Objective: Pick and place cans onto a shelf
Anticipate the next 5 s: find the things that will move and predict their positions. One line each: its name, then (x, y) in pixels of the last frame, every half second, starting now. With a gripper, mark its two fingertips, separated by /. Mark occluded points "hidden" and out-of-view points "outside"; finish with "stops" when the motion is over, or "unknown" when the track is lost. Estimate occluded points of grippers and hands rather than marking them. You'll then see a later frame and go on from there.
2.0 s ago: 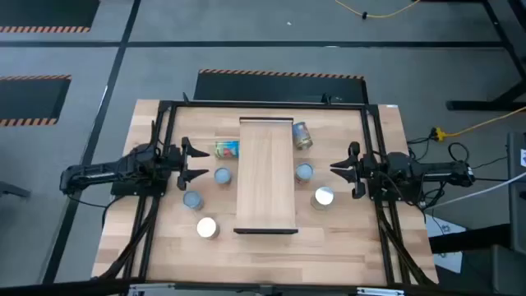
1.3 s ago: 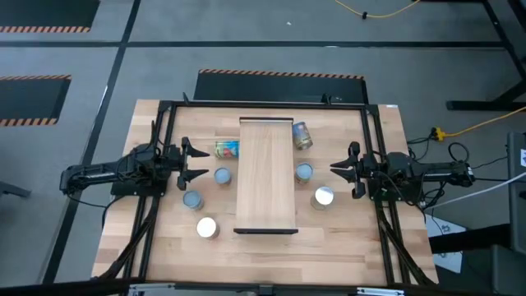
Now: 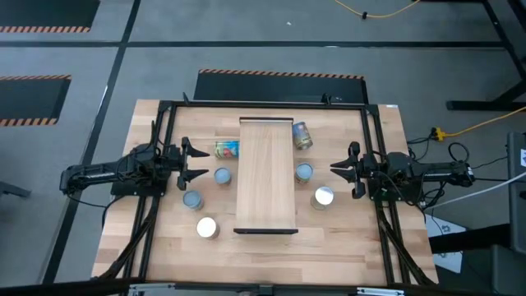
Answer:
robot's left gripper: (210, 156)/(209, 170) (210, 156)/(209, 171) (210, 155)/(209, 170) (210, 155)/(209, 170) (204, 149)/(201, 164) (202, 136)/(201, 148) (216, 144)/(218, 156) (218, 154)/(221, 168) (222, 169)/(223, 183) (223, 174)/(224, 189) (223, 176)/(223, 189)

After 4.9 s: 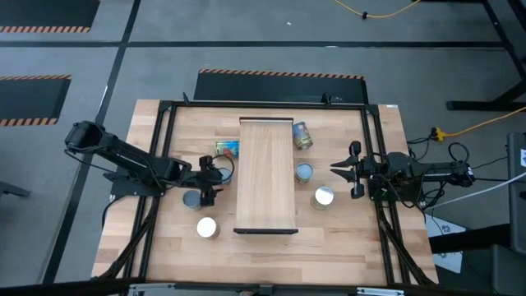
orange and green can: (223, 177) (223, 177) (223, 176) (222, 176) (221, 175) (220, 173) (219, 169) (223, 156) (228, 143) (233, 131) (263, 119)
robot's left gripper: (223, 176)/(223, 189) (223, 177)/(223, 186) (223, 179)/(223, 183) (223, 182)/(223, 182) (223, 182)/(223, 182) (223, 179)/(223, 179) (220, 173)/(220, 174) (216, 155)/(216, 155) (219, 145)/(219, 145) (231, 136)/(231, 136) (263, 120)/(263, 120)

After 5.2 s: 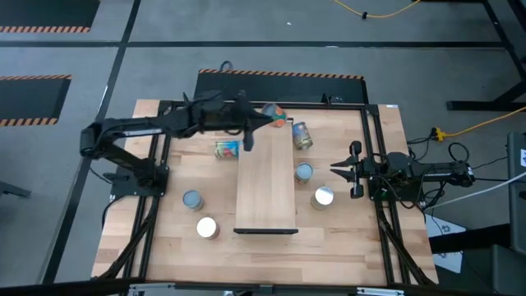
orange and green can: (275, 115) (278, 122) (275, 129) (274, 131) stops
robot's left gripper: (273, 119)/(273, 119) (281, 125)/(281, 125) (278, 131)/(278, 132) (275, 133)/(276, 134) (275, 131)/(276, 135) (275, 131)/(277, 137) (275, 119)/(278, 126) (250, 112)/(253, 119) (241, 126)/(243, 132) (248, 123)/(251, 130) (254, 121)/(257, 127)
robot's right gripper: (331, 170)/(331, 166) (331, 170)/(331, 166) (331, 170)/(331, 166) (331, 170)/(331, 166) (331, 170)/(331, 166) (331, 170)/(331, 166) (331, 170)/(331, 166) (331, 169)/(331, 165) (339, 157)/(339, 153) (324, 144)/(325, 140) (307, 130)/(309, 127)

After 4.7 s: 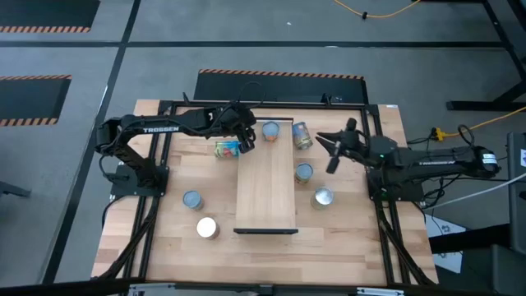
robot's left gripper: (251, 123)/(254, 130) (256, 120)/(259, 127) (260, 122)/(263, 129) (261, 117)/(264, 124) (259, 119)/(262, 125) (266, 123)/(269, 130) (258, 122)/(261, 129) (222, 148)/(224, 156) (217, 175)/(218, 182) (225, 176)/(226, 182) (229, 169)/(231, 175)
robot's right gripper: (315, 136)/(317, 133) (301, 129)/(303, 126) (295, 127)/(297, 124) (294, 127)/(296, 124) (293, 130)/(295, 127) (291, 132)/(293, 129) (293, 130)/(295, 127) (301, 134)/(303, 131) stops

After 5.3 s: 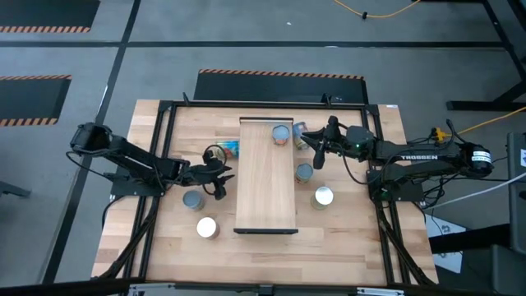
robot's left gripper: (232, 169)/(235, 175) (237, 166)/(239, 172) (237, 162)/(240, 167) (238, 160)/(241, 165) (237, 156)/(240, 160) (237, 154)/(239, 157) (238, 155)/(238, 155) (239, 158)/(239, 158) (237, 163)/(237, 163) (223, 166)/(223, 166) (214, 174)/(214, 174)

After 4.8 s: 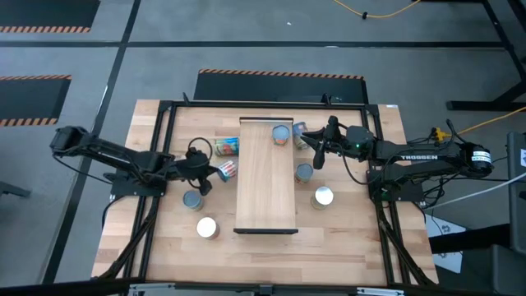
white, red and blue can: (227, 171) (221, 175) (223, 171) (224, 164) (225, 154) (231, 140) (242, 132) (251, 133) stops
robot's left gripper: (218, 170)/(218, 170) (212, 173)/(212, 173) (213, 167)/(213, 167) (217, 163)/(217, 163) (217, 155)/(217, 155) (221, 143)/(221, 143) (231, 133)/(231, 133) (245, 134)/(245, 134) stops

